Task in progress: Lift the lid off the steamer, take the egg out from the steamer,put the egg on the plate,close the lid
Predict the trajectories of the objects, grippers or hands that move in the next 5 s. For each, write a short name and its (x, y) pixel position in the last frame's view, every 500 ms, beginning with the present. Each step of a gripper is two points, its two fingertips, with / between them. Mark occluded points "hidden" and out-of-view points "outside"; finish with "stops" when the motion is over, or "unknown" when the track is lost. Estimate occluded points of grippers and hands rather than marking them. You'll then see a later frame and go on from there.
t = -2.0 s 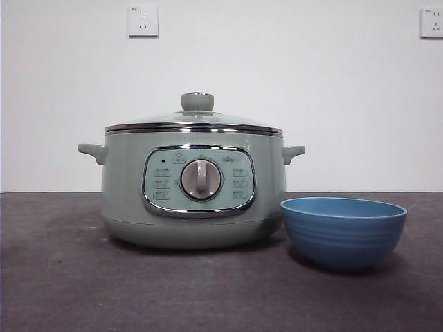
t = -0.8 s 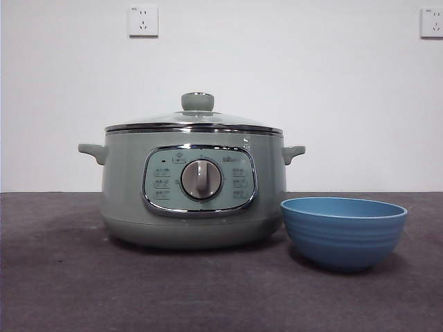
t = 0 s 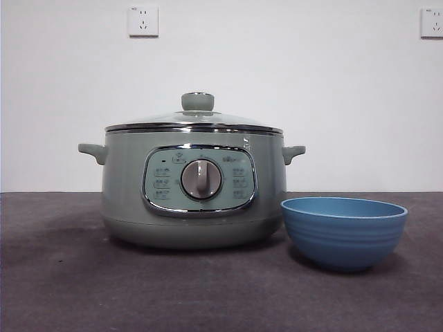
left gripper: outside outside (173, 46)/(209, 27) (182, 85)/(217, 74) (187, 106)/(220, 101) (190, 110)/(217, 109) (190, 110)/(217, 109) outside outside outside outside
right gripper: outside outside outside outside outside outside outside (353, 0)/(395, 8) (242, 15)/(294, 53) (170, 113)/(227, 132) (164, 156)/(221, 165)

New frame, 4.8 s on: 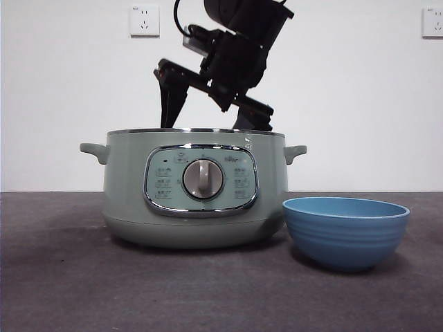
brown egg: hidden hidden hidden hidden (201, 96) hidden (354, 155) (349, 212) hidden hidden hidden
right gripper: (164, 141)/(221, 151) (164, 180)/(221, 187) (176, 190)/(211, 194) (179, 137)/(213, 144) (181, 96)/(215, 107) outside (325, 163)/(364, 164) (317, 231)/(351, 233) (304, 211)/(343, 214) outside outside

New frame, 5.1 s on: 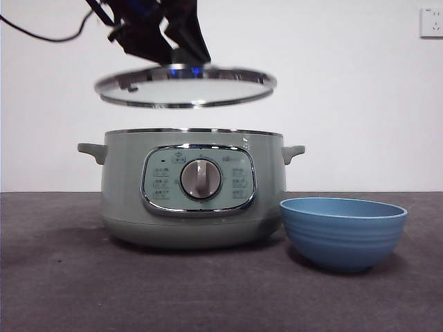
glass lid with grey knob: (186, 83) (189, 104) (195, 115) (196, 118) stops
left gripper: (178, 65)/(209, 61) (182, 90)/(212, 86) (188, 106)/(218, 103) (190, 110)/(219, 108) (188, 111)/(217, 109) outside outside outside outside outside outside

